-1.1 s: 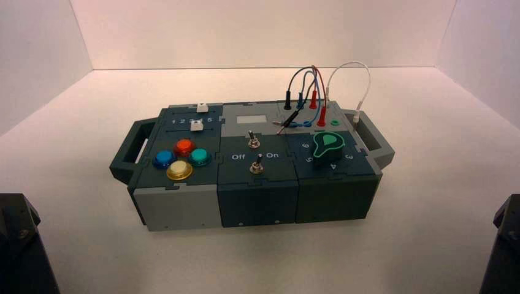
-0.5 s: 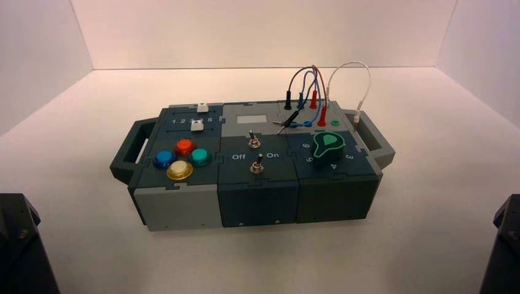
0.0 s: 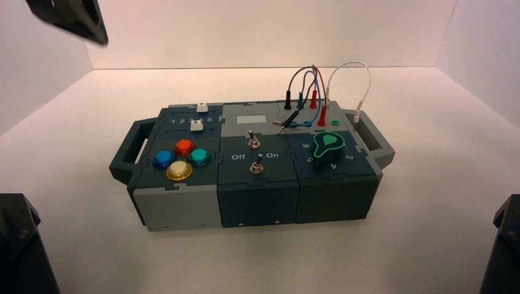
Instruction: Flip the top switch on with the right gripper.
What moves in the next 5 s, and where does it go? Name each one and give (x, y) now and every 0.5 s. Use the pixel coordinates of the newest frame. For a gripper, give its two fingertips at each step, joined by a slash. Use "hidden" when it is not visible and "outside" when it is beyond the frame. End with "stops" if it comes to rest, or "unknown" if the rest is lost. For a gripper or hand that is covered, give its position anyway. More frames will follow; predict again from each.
left gripper: (103, 45)/(107, 43) (121, 98)/(125, 96) (128, 119)/(132, 117) (138, 127)/(142, 125) (143, 140)/(147, 138) (145, 142)/(149, 140) stops
right gripper: outside outside (305, 38)/(309, 41) (279, 60)/(283, 63) (265, 73)/(269, 75) (254, 90)/(258, 92) (245, 108)/(249, 110) (235, 126)/(239, 128) (237, 132)/(241, 134) stops

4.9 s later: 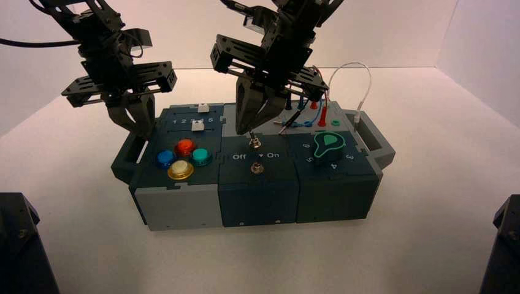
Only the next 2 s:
right gripper: (237, 133)/(241, 135) (240, 140)/(244, 141) (242, 137)/(246, 139) (245, 136)/(248, 137) (248, 136)/(251, 138)

